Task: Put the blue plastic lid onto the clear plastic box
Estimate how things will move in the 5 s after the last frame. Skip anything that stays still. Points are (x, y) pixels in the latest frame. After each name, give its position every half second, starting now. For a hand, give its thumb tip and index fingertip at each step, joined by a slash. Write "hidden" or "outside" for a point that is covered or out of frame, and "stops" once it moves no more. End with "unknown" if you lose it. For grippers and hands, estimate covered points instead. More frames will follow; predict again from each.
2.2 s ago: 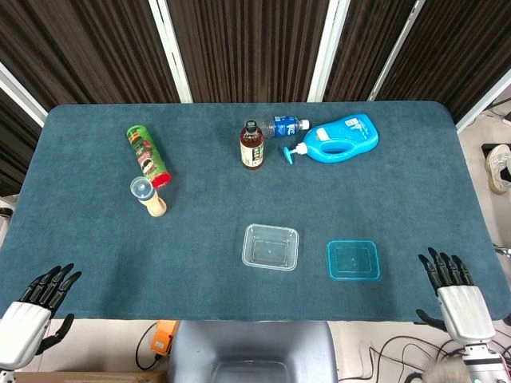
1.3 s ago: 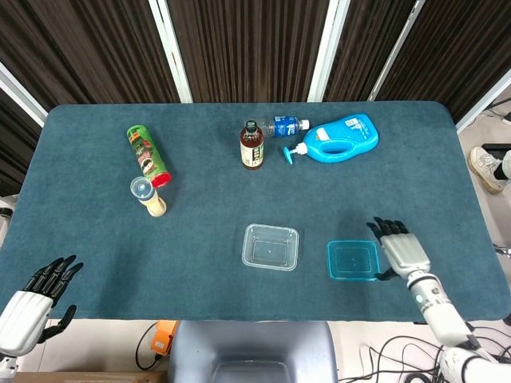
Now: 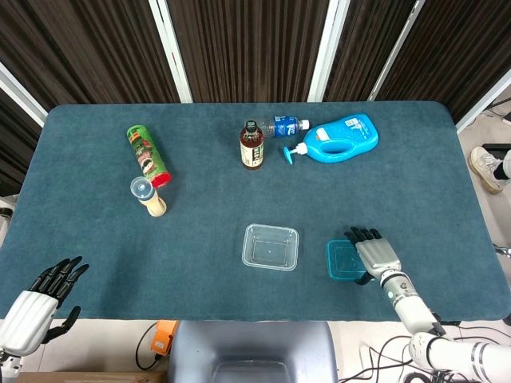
blue plastic lid: (353, 260) (354, 259) (353, 257) (355, 249) (341, 237) (297, 240) (277, 244) (270, 245) stops
right robot hand: (355, 281)/(345, 233) (356, 282)/(347, 235) (355, 279)/(347, 234) (356, 271)/(351, 224) (339, 261)/(339, 211) (296, 263)/(297, 213) (276, 266)/(277, 217) (269, 267)/(270, 219) stops

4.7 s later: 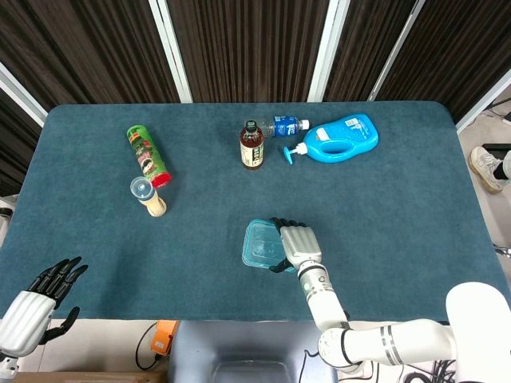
right robot hand: (270, 268)/(271, 219) (269, 267)/(270, 218) (267, 265)/(268, 217) (267, 265)/(268, 218) (267, 266)/(267, 219) (270, 268)/(268, 220) (276, 267)/(272, 218) (279, 267)/(274, 217) (281, 265)/(276, 216) (277, 255)/(271, 214) (271, 251)/(266, 225)

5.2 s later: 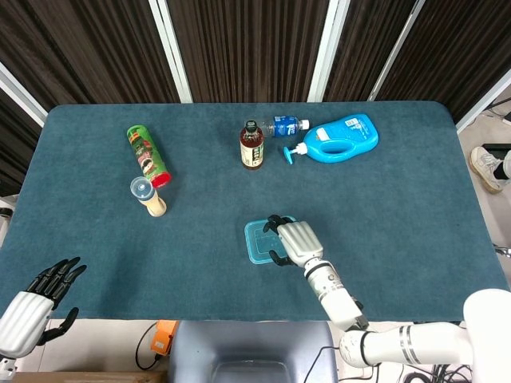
right robot hand: (270, 251)/(264, 231) (271, 248)/(265, 227) (273, 246)/(268, 230) (275, 247)/(271, 234) (277, 248)/(272, 233) (275, 247)/(269, 232) (263, 252)/(256, 236) (257, 254)/(251, 238) (257, 254)/(251, 239) (258, 254)/(252, 238) (258, 262)/(251, 246)

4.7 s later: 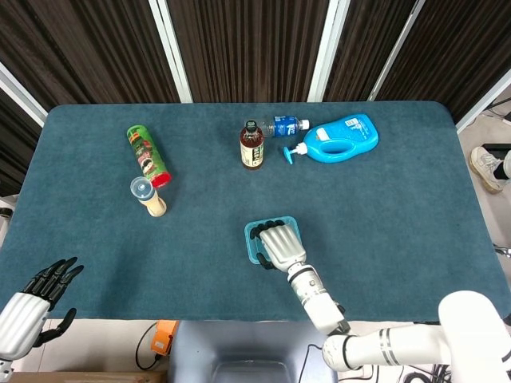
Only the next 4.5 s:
right robot hand: (258, 254)/(252, 238) (259, 267)/(250, 252) (258, 271)/(249, 255) (260, 272)/(250, 257) (262, 272)/(253, 257) (263, 272)/(254, 256) (264, 271)/(255, 256) (264, 271)/(255, 256) (264, 271)/(255, 256) (288, 259)/(276, 234)

